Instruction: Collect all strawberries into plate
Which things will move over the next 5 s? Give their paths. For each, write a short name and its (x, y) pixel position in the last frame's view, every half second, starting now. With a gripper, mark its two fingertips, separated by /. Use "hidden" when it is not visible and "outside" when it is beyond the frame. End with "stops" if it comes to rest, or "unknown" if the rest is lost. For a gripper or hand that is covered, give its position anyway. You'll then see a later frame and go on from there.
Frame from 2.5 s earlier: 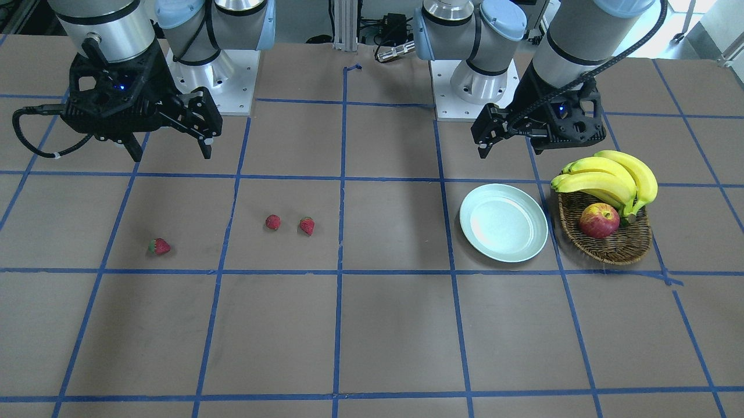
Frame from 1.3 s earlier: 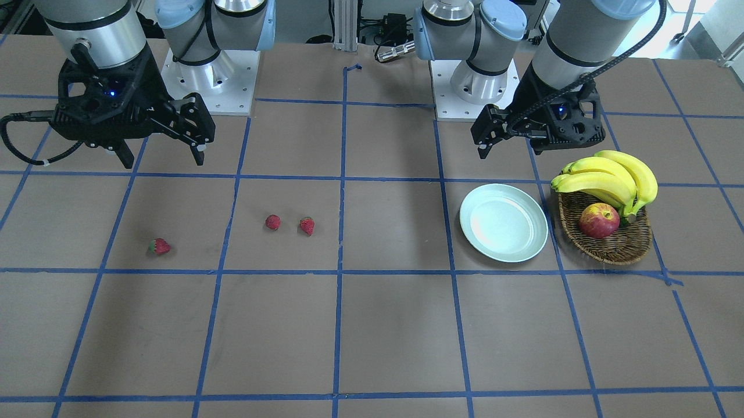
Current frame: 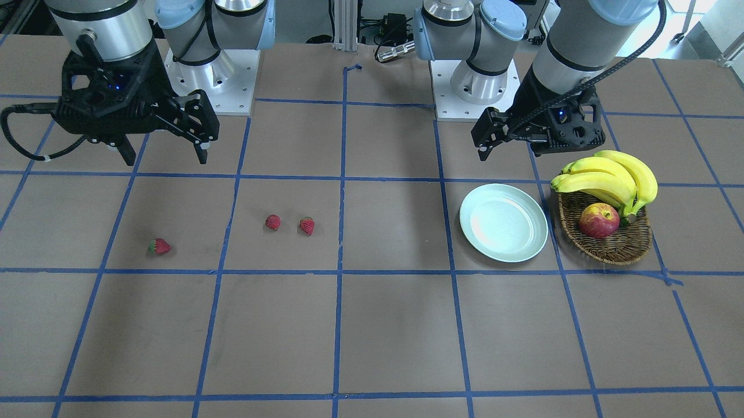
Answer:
red strawberry: (307, 226) (307, 226) (307, 226) (307, 226) (307, 226) hidden hidden hidden hidden (386, 225) (385, 224)
robot's right gripper: (204, 161)/(138, 163) (289, 216)/(234, 223) (328, 232)/(283, 235) (330, 231)/(294, 231) (328, 231)/(296, 230) (325, 227)/(295, 225) (317, 228)/(304, 228) (366, 223)/(352, 222) (392, 219)/(378, 218) (397, 224)/(371, 221) (338, 236)/(294, 232)

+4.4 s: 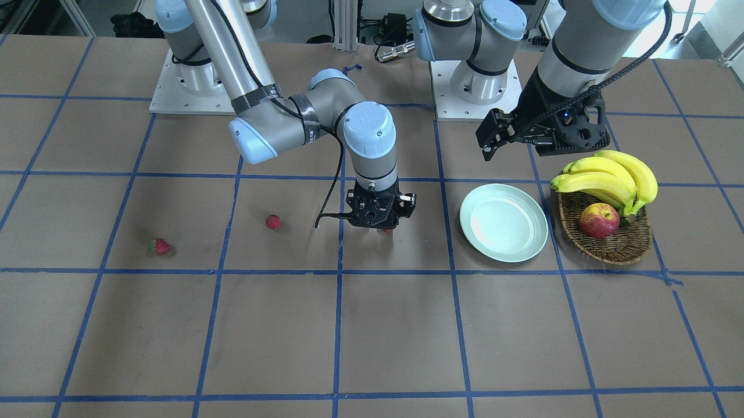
red strawberry: (273, 222) hidden (273, 222) (273, 222) (273, 222) hidden hidden (355, 210) (368, 210) (367, 218) (366, 225)
robot's left gripper: (536, 153)/(487, 158) (533, 150)/(484, 155) (545, 141)/(495, 148) (552, 142)/(502, 150) (551, 142)/(501, 150) (551, 142)/(501, 150) (551, 145)/(499, 152) (545, 151)/(493, 157) stops
robot's right gripper: (394, 222)/(376, 220) (363, 233)/(319, 229) (289, 233)/(246, 229) (285, 227)/(246, 223) (286, 222)/(254, 218) (281, 223)/(268, 222) (303, 225)/(289, 224) (369, 207)/(356, 206) (375, 209)/(363, 208) (387, 209)/(355, 206) (320, 221)/(277, 216)

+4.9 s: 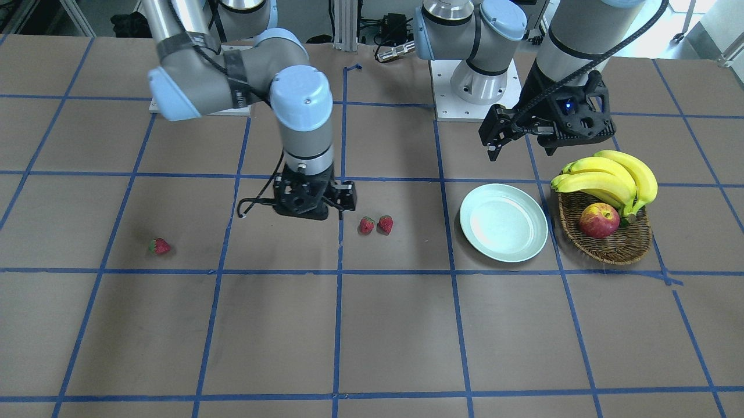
red strawberry: (160, 246) (160, 246) (160, 246) (160, 246) (161, 246) (165, 245) (170, 244) (231, 241) (307, 237) (383, 233) (407, 235)
robot's right gripper: (338, 218)/(296, 212) (200, 237)/(152, 233) (172, 234)/(130, 231) (183, 241)/(142, 239) (184, 247)/(145, 246) (173, 247)/(155, 247) (175, 247)/(156, 247) (263, 238)/(245, 237) (357, 230)/(340, 226) (409, 234)/(393, 229) (415, 236)/(400, 230)

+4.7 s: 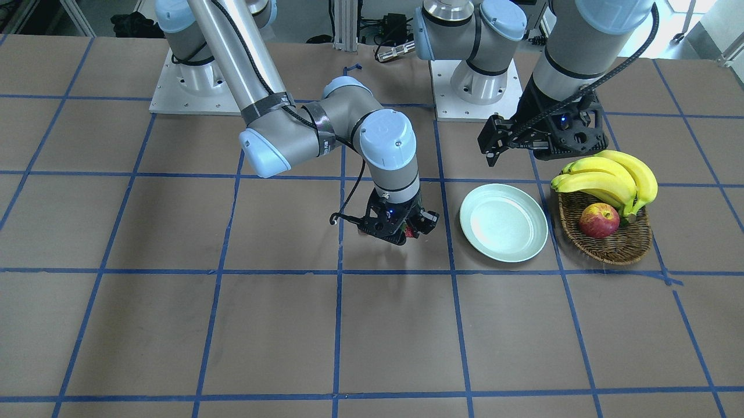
red strawberry: (407, 232) (407, 236) (407, 240) (407, 242) (407, 242) (407, 242) (407, 242) (407, 242) (410, 243) (418, 246) (431, 247)
robot's left gripper: (541, 157)/(491, 163) (542, 157)/(492, 164) (542, 159)/(493, 166) (534, 167)/(486, 174) (497, 191)/(454, 202) (455, 216)/(417, 232) (438, 233)/(402, 249) (430, 236)/(397, 251) (419, 235)/(391, 247) (411, 242)/(399, 247) (434, 245)/(420, 250)
robot's right gripper: (416, 234)/(400, 228) (414, 236)/(399, 230) (417, 234)/(384, 222) (361, 234)/(320, 219) (244, 218)/(192, 211) (216, 161)/(153, 164) (202, 129)/(132, 141) (200, 133)/(132, 145) (204, 140)/(139, 151) stops

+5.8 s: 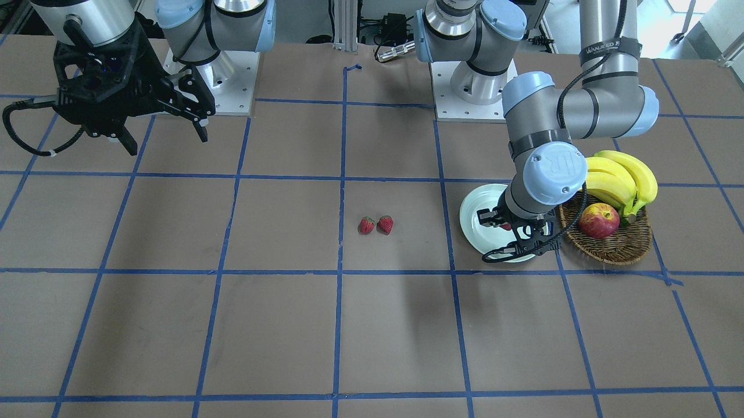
red strawberry: (385, 224) (385, 224) (385, 224) (385, 224) (385, 224) (385, 224) (385, 224) (400, 226) (430, 230) (469, 227) (502, 225)
red strawberry: (505, 225) (506, 227) (507, 228) hidden hidden hidden (493, 201) hidden hidden hidden (493, 201)
robot's left gripper: (510, 221)/(496, 224) (520, 221)/(506, 223) (531, 225)/(500, 231) (494, 229)/(452, 235) (427, 231)/(387, 229) (414, 228)/(377, 225) (407, 227)/(378, 225) (390, 225)/(378, 224) (425, 231)/(412, 231) (505, 231)/(492, 230) (509, 224)/(497, 223)

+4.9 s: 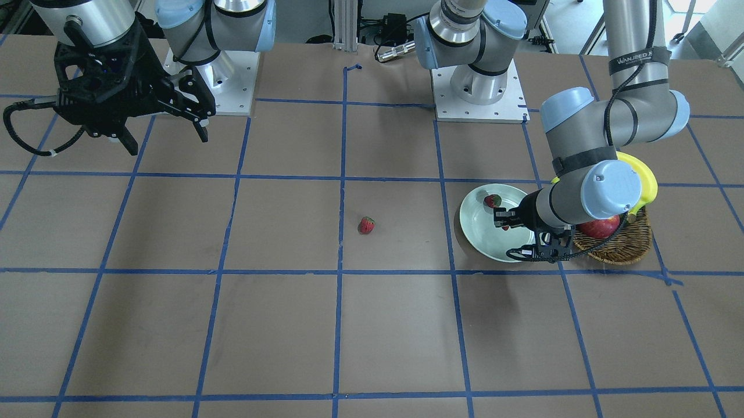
red strawberry: (505, 223) (487, 239) (488, 237) (492, 232) stops
red strawberry: (366, 225) (366, 225) (366, 225) (366, 225) (366, 225) hidden hidden hidden (508, 238) (516, 234) (528, 243)
robot's left gripper: (510, 224)/(498, 224) (521, 224)/(489, 225) (473, 231)/(433, 232) (404, 231)/(364, 226) (382, 227)/(349, 221) (373, 226)/(348, 221) (369, 228)/(356, 226) (425, 237)/(412, 237) (513, 234)/(499, 235) (515, 225)/(501, 225) (537, 224)/(499, 225)

